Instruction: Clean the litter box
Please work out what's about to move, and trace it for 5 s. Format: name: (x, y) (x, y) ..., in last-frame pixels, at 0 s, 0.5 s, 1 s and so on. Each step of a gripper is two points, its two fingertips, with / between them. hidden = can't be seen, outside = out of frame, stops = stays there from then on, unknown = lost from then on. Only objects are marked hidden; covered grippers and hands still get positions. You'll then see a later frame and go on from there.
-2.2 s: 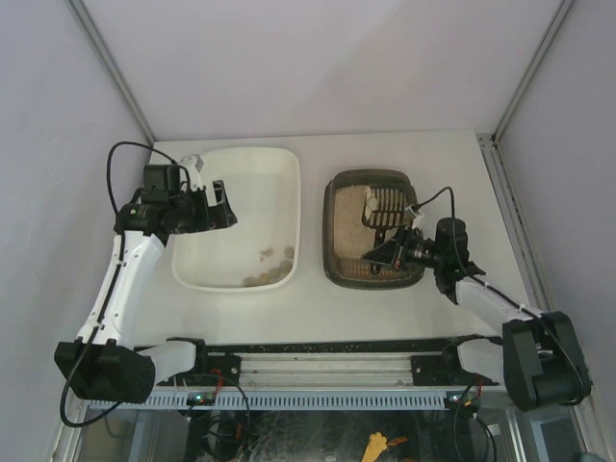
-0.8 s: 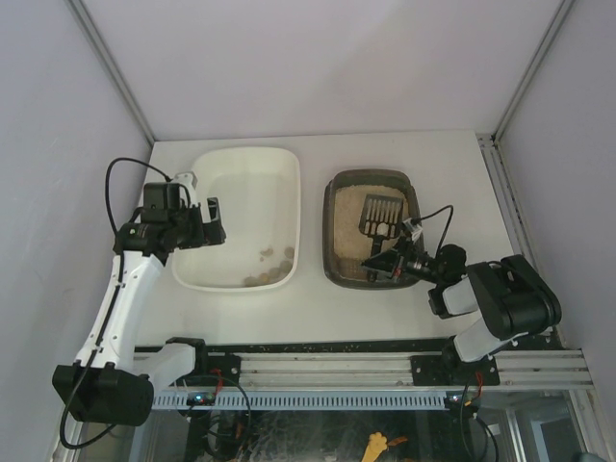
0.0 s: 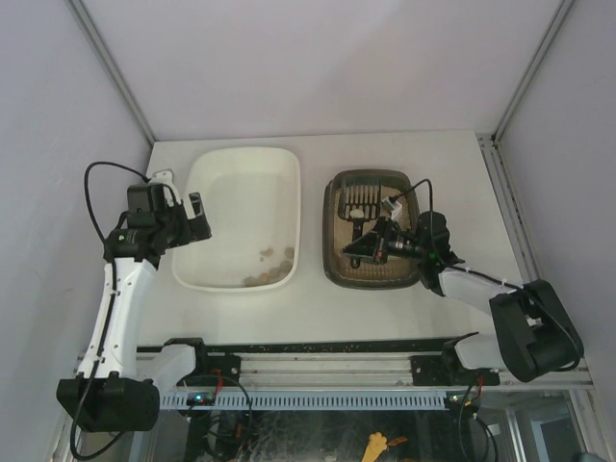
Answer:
black slotted litter scoop: (359, 213) (291, 198) (268, 194) (264, 206) (262, 207) (257, 212) (334, 171) (411, 186) (441, 195) (438, 202) (432, 219)
grey-green litter clump: (357, 214) (284, 203) (261, 199) hidden hidden (200, 280) (197, 276) (196, 275) hidden hidden hidden
robot's left gripper: (173, 236)/(208, 228) (141, 242)/(171, 220) (148, 249)/(169, 223) (147, 246)/(168, 219) (157, 242)/(182, 219) (161, 238)/(188, 218) (194, 220)/(228, 216) (291, 199)/(324, 208) (307, 213)/(338, 221) (308, 214)/(338, 222) (313, 227)/(341, 231)
robot's right gripper: (341, 250)/(342, 251) (282, 242)/(283, 243) (260, 242)/(263, 241) (279, 244)/(282, 243) (274, 243)/(277, 241) (283, 246)/(285, 245) (327, 218)/(330, 217) (386, 232)/(389, 232) (409, 238)/(412, 239) (404, 246)/(407, 247) (397, 264)/(400, 266)

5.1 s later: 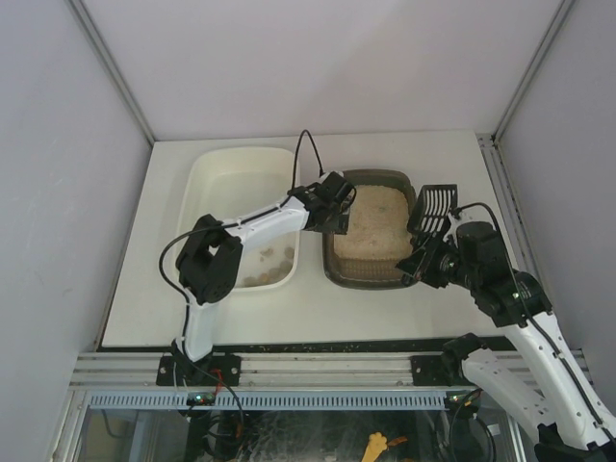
black slotted litter scoop: (430, 223) (431, 227) (430, 233) (427, 234) (420, 236) (403, 232) (395, 219) (399, 236) (428, 247) (396, 249) (377, 245)
dark litter box with sand: (372, 229) (369, 230) (369, 229) (365, 224) (362, 229) (358, 230) (364, 235) (371, 246) (377, 242) stops
robot's left gripper: (316, 227)/(340, 230) (326, 227)/(327, 227) (326, 228)/(327, 228) (322, 232)/(323, 232) (316, 240)/(317, 239) (317, 248)/(318, 247) (328, 254)/(329, 253) (334, 266)/(341, 262) (362, 227)/(381, 209) (240, 167)/(258, 146) (204, 180)/(220, 159)
robot's right gripper: (397, 267)/(399, 268) (398, 271)/(400, 272) (398, 276)/(400, 277) (398, 278)/(400, 279) (391, 276)/(393, 278) (371, 267)/(372, 269) (362, 245)/(363, 247) (369, 249)/(368, 252) (394, 261)/(393, 264) (357, 263)/(356, 266) (331, 250)/(331, 253)

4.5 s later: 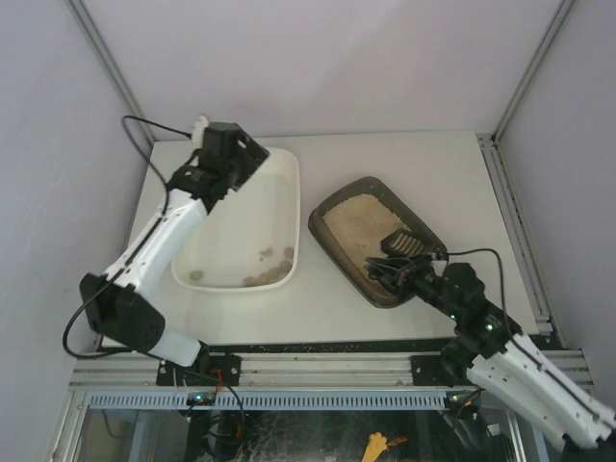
black slotted litter scoop: (398, 249) (378, 245) (383, 249) (388, 242) (377, 240) (378, 240) (380, 239) (385, 238) (387, 229) (370, 227) (387, 231)
robot's left gripper: (249, 172)/(268, 152) (205, 177)/(221, 157) (194, 192)/(207, 172) (192, 197)/(205, 177) (190, 203)/(202, 183) (190, 203)/(201, 184) (187, 207)/(197, 189) (186, 208)/(196, 189) (185, 207)/(194, 189) (211, 189)/(229, 171) (235, 175)/(261, 172)
robot's right gripper: (365, 262)/(365, 265) (330, 253)/(330, 255) (344, 247)/(344, 250) (348, 243)/(348, 245) (337, 236)/(336, 239) (331, 236)/(330, 239) (342, 238)/(341, 240) (348, 233)/(347, 236) (354, 221)/(353, 224) (337, 226)/(337, 229) (358, 226)/(357, 229)

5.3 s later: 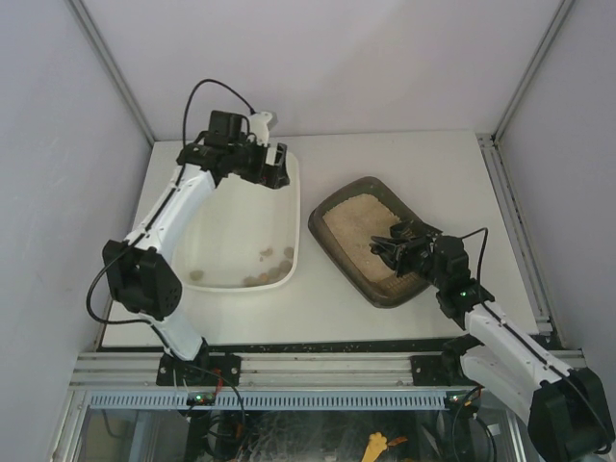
black slotted litter scoop: (409, 237) (416, 243) (419, 247) (423, 245) (430, 244) (438, 245) (445, 233) (414, 221) (383, 225) (374, 233) (369, 237)
dark litter box with sand: (377, 242) (377, 242) (377, 242) (377, 242) (376, 240) (370, 232) (365, 227) (365, 234) (366, 243) stops
grey-green litter clump: hidden hidden hidden hidden hidden (368, 207) (357, 205) (350, 212) (348, 219) stops
robot's left gripper: (262, 172)/(289, 182) (296, 178)/(318, 196) (328, 185)/(346, 205) (325, 188)/(342, 201) (324, 202)/(334, 208) (306, 217)/(318, 219) (300, 234)/(312, 233) (302, 252)/(315, 249) (303, 263)/(315, 259) (302, 263)/(315, 259) (312, 257)/(314, 256)
robot's right gripper: (372, 240)/(372, 242) (378, 255)/(378, 258) (383, 263)/(383, 265) (390, 261)/(389, 264) (396, 261)/(396, 263) (401, 263)/(401, 265) (406, 259)/(406, 261) (387, 252)/(388, 255) (366, 247)/(368, 249) (362, 261)/(364, 263) (354, 268)/(357, 269)

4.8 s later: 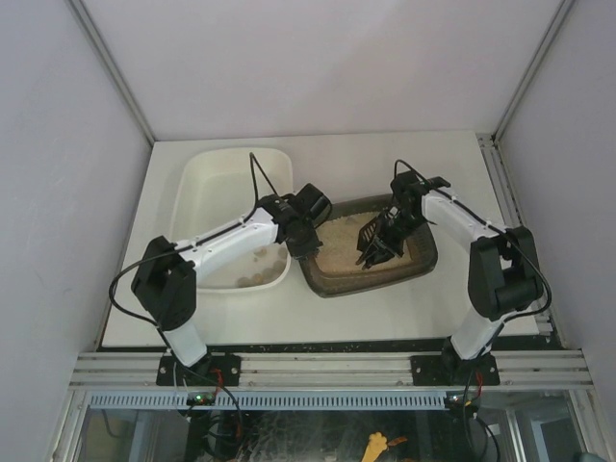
black slotted litter scoop: (372, 238) (363, 234) (357, 232) (357, 236) (359, 238) (366, 239) (375, 243) (382, 239) stops
grey-green litter clump: (346, 221) (346, 221) (344, 222) (344, 222) (346, 220) (355, 223) (365, 229) (371, 227) (370, 233) stops
robot's left gripper: (312, 257)/(314, 256) (311, 257)/(314, 255) (311, 257)/(314, 256) (309, 258)/(313, 256) (298, 253)/(327, 240) (298, 228)/(329, 217) (252, 198)/(281, 189) (222, 202)/(252, 211) (226, 207)/(254, 216) (223, 208)/(243, 210) (220, 210)/(243, 212)
robot's right gripper: (359, 266)/(361, 268) (347, 265)/(349, 267) (336, 259)/(338, 261) (338, 267)/(340, 269) (342, 271)/(344, 273) (350, 272)/(352, 273) (359, 286)/(360, 287) (362, 280)/(364, 281) (363, 278)/(365, 279) (361, 275)/(362, 275) (362, 270)/(363, 271)

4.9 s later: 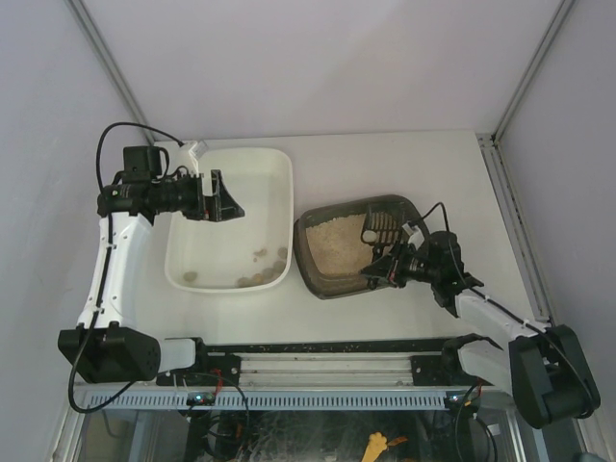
black slotted litter scoop: (380, 238) (371, 232) (374, 224) (357, 215) (341, 207) (292, 207) (256, 222) (251, 239) (288, 233) (354, 234) (366, 247)
grey-green litter clump: (370, 236) (359, 231) (363, 224) (345, 217) (329, 209) (284, 211) (257, 213) hidden (221, 184) (223, 176) (223, 176)
robot's left gripper: (220, 210)/(244, 212) (217, 211)/(242, 212) (215, 212)/(241, 213) (212, 213)/(240, 214) (177, 197)/(211, 198) (153, 201)/(187, 196) (115, 200)/(153, 190) (114, 205)/(152, 195) (118, 206)/(156, 197) (132, 206)/(168, 199) (136, 211)/(172, 204)
robot's right gripper: (360, 272)/(361, 273) (353, 266)/(354, 268) (353, 262)/(354, 263) (349, 264)/(350, 265) (328, 253)/(329, 253) (290, 249)/(291, 250) (273, 266)/(275, 264) (294, 259)/(296, 256) (312, 245)/(315, 243) (339, 271)/(342, 272) (331, 267)/(332, 269)

